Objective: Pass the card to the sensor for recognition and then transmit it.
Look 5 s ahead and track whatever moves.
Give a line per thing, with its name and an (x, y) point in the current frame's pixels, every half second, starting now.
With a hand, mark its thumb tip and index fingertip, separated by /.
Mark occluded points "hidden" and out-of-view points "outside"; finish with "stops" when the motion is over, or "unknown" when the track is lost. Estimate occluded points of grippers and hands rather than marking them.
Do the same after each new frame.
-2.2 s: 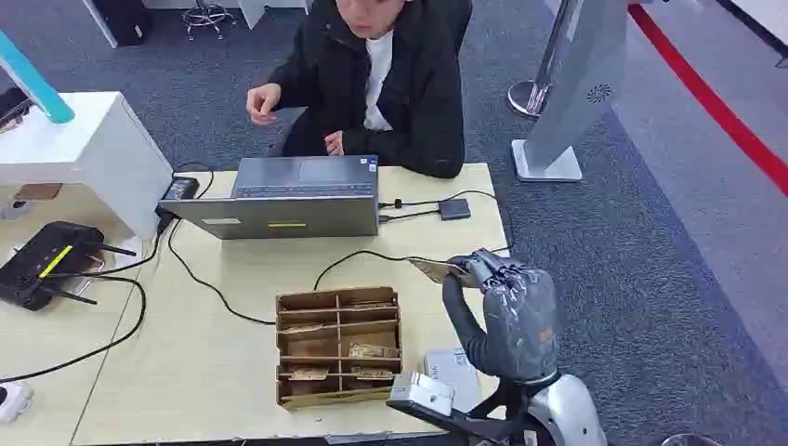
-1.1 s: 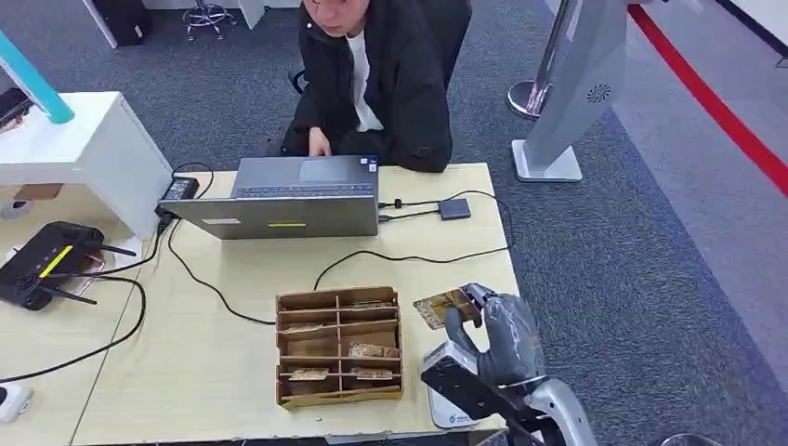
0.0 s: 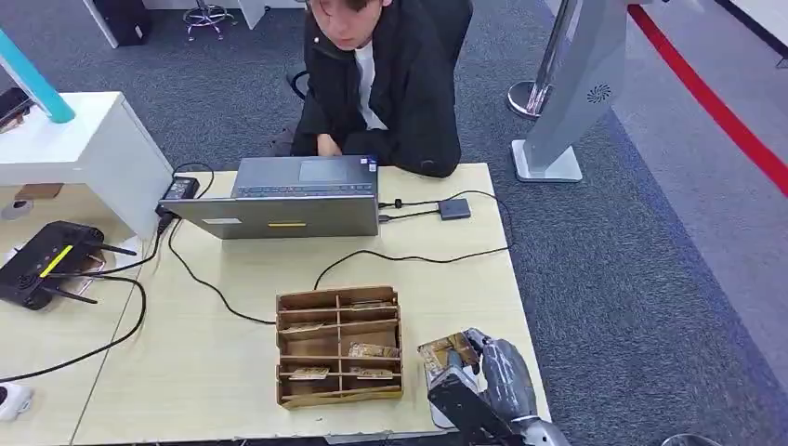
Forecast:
gold printed card: (448, 352) (447, 364) (446, 374) (446, 375) (450, 375) (456, 374) (458, 373) (456, 371) (456, 368) (458, 354) (467, 331)
grey robot hand: (453, 356)/(469, 335) (452, 368)/(465, 348) (450, 378)/(462, 359) (450, 379)/(462, 360) (454, 379)/(466, 360) (460, 379)/(472, 360) (463, 378)/(474, 359) (461, 376)/(472, 357) (461, 373)/(472, 353) (462, 358)/(475, 338) (471, 335)/(485, 317)

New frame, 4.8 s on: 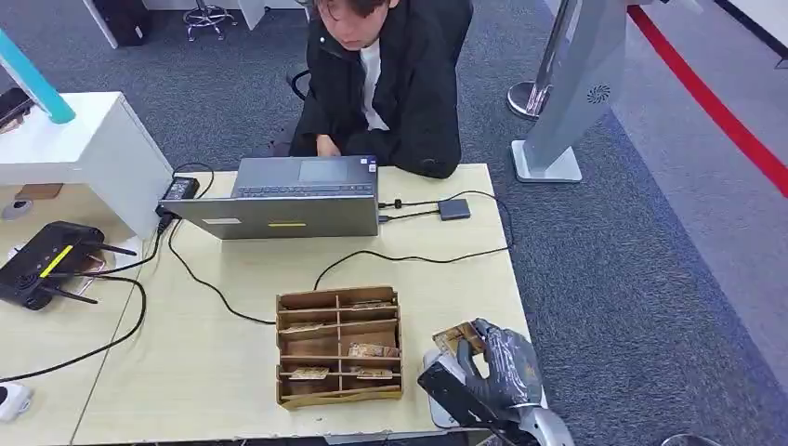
gold printed card: (459, 341) (478, 316) (497, 291) (489, 269) (469, 252) (406, 202) (314, 127) (313, 143) hidden hidden hidden
grey robot hand: (463, 345)/(477, 325) (483, 321)/(497, 303) (503, 297)/(518, 282) (496, 276)/(505, 260) (471, 260)/(478, 244) (434, 269)/(456, 225) (395, 291)/(441, 201) (420, 310)/(480, 198) (451, 338)/(514, 213) (417, 360)/(477, 241) (393, 372)/(422, 270)
human hand on the left: (339, 153)/(332, 161) (350, 153)/(347, 165) (362, 154)/(362, 169) (417, 188)/(423, 209) (446, 207)/(450, 234) (398, 175)/(396, 197) (314, 120)/(306, 130) (313, 140)/(306, 147) (327, 139)/(319, 150) stops

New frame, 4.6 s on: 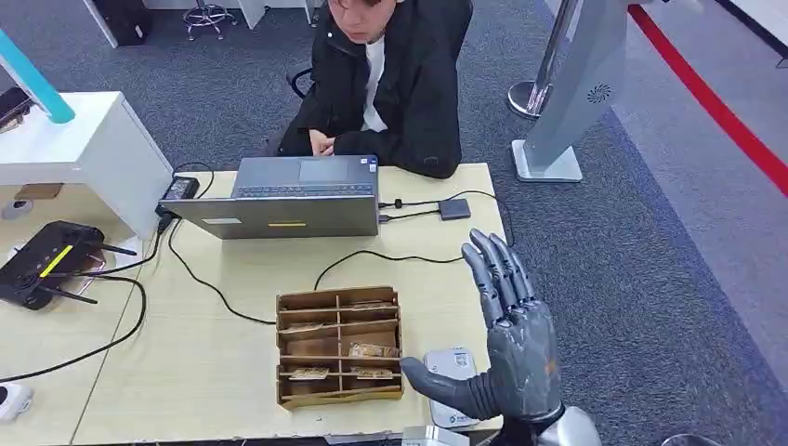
grey robot hand: (408, 363)/(467, 248) (390, 374)/(411, 275) (376, 385)/(363, 300) (380, 398)/(358, 320) (397, 423)/(378, 348) (392, 433)/(362, 361) (377, 416)/(342, 351) (372, 396)/(347, 344) (370, 387)/(357, 358) (369, 385)/(358, 357) (369, 386)/(352, 344)
human hand on the left: (332, 140)/(324, 153) (332, 138)/(323, 151) (330, 137)/(321, 151) (327, 140)/(315, 152) (326, 140)/(314, 151) (326, 138)/(315, 150) (326, 137)/(315, 150) (321, 137)/(312, 150) (318, 138)/(310, 150) stops
human hand on the right: (326, 144)/(320, 153) (324, 142)/(317, 152) (322, 141)/(314, 152) (317, 142)/(311, 152) (316, 141)/(310, 152) (316, 140)/(311, 152) stops

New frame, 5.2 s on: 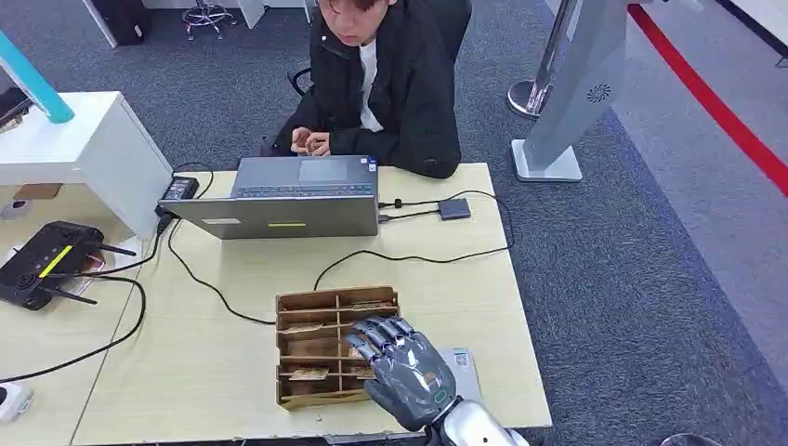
gold printed card: (372, 373) (372, 373) (372, 373) (372, 373) (373, 381) (367, 380) (363, 373) (367, 359) (389, 320) (419, 267) (409, 221)
grey robot hand: (369, 387)/(350, 339) (369, 388)/(351, 345) (371, 392)/(353, 350) (384, 402)/(373, 360) (388, 404)/(379, 374) (378, 389)/(371, 370) (372, 378)/(366, 361) (378, 363)/(372, 346) (405, 326)/(399, 310) (438, 279)/(431, 261) (426, 226)/(420, 210)
human hand on the left: (311, 138)/(307, 150) (311, 138)/(307, 150) (311, 138)/(307, 150) (311, 138)/(307, 150) (311, 138)/(307, 150) (311, 138)/(307, 150) (311, 138)/(307, 150) (310, 137)/(305, 149) (296, 111)/(297, 124) (293, 75)/(302, 95) (364, 143)/(371, 173)

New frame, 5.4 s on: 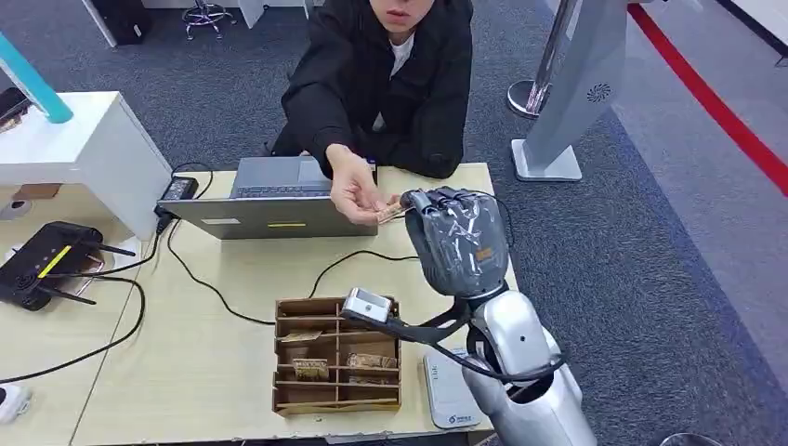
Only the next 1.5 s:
gold printed card: (392, 211) (332, 153) (295, 110) (311, 133)
grey robot hand: (411, 216)/(405, 200) (390, 234)/(403, 165) (416, 263)/(470, 158) (480, 280)/(563, 175)
human hand on the left: (377, 205)/(385, 216) (322, 145)/(327, 154) (292, 102)/(292, 110) (311, 128)/(309, 137)

